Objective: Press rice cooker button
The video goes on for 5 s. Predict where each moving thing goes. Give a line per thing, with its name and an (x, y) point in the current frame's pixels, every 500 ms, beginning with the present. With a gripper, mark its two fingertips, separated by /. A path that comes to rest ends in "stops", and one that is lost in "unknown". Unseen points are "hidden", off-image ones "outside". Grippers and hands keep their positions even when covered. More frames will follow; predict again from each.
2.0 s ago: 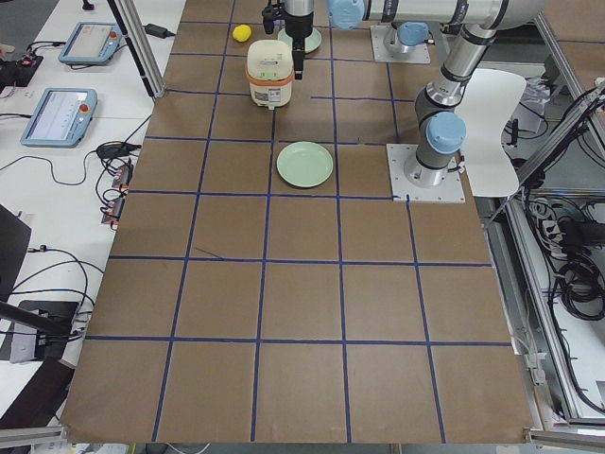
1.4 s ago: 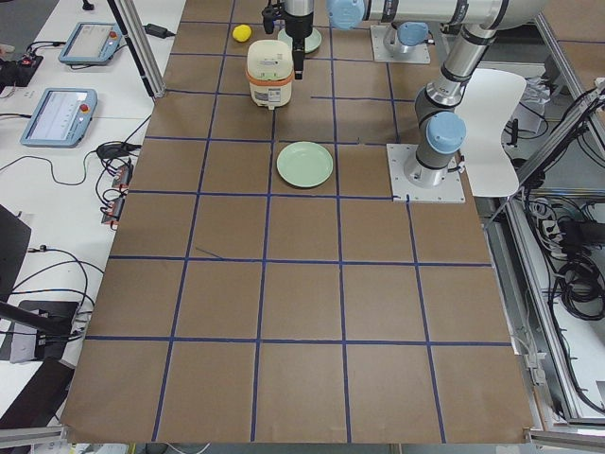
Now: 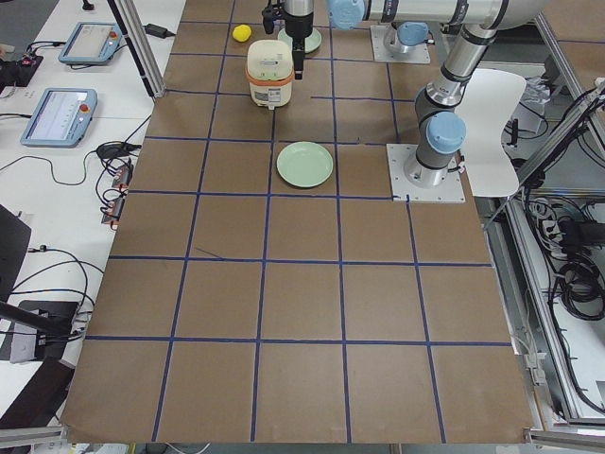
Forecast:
robot's right gripper: outside outside outside outside outside (290, 8)/(290, 8) (292, 20)/(292, 20) (289, 28)/(289, 28) (282, 30)/(282, 30) (277, 30)/(277, 29) (278, 36)/(278, 35)

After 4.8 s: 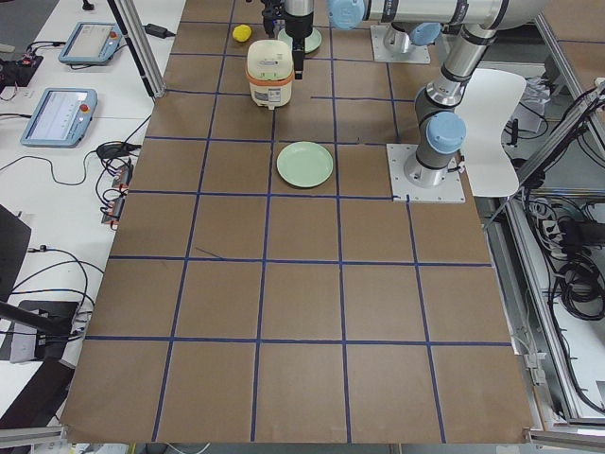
robot's right gripper: (277, 33)/(277, 32) (278, 38)/(277, 37) (278, 39)/(278, 38) (279, 40)/(279, 39) (277, 36)/(277, 35) (279, 19)/(278, 13) outside outside outside outside outside

